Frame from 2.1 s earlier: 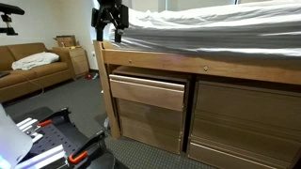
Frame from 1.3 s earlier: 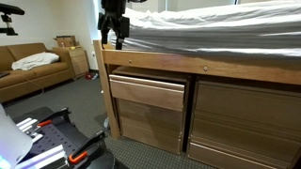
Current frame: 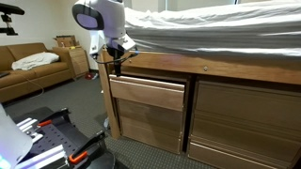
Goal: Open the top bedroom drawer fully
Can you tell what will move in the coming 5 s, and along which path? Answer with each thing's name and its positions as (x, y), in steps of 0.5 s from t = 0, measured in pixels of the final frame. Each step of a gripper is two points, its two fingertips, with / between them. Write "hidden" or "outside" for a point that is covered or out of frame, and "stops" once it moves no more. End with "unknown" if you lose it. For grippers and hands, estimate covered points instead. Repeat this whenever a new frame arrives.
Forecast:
gripper: (119, 76)/(118, 65) (132, 71)/(132, 60) (136, 66)/(136, 54) (132, 84)/(135, 73) (134, 88)/(137, 76) (140, 89)/(143, 77) (138, 89)/(141, 77) (144, 90)/(146, 79) (151, 88)/(152, 76) (146, 87)/(148, 75) (144, 88)/(147, 77)

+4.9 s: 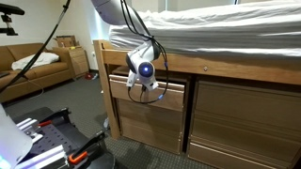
wooden drawer: (147, 91) (147, 91) (147, 91) (147, 91) (147, 91) (147, 91) (145, 92) (143, 96) stops
gripper: (145, 88)/(147, 77) (145, 93)/(147, 82) (146, 93)/(147, 82) (147, 93)/(148, 81) (148, 91)/(149, 79) (149, 91)/(149, 79) (146, 95)/(148, 84) (148, 99)/(150, 90) (158, 90)/(159, 82) (159, 85)/(160, 76) (153, 97)/(155, 89)

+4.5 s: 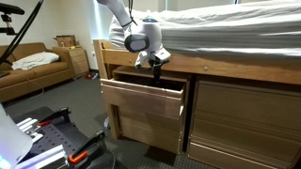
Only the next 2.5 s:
wooden drawer: (142, 96) (142, 97) (141, 98) (139, 100) (135, 104) (135, 104)
gripper: (159, 85)/(160, 76) (153, 98)/(154, 89) (154, 99)/(155, 91) (148, 103)/(151, 96) (144, 106)/(148, 99) (144, 106)/(148, 99)

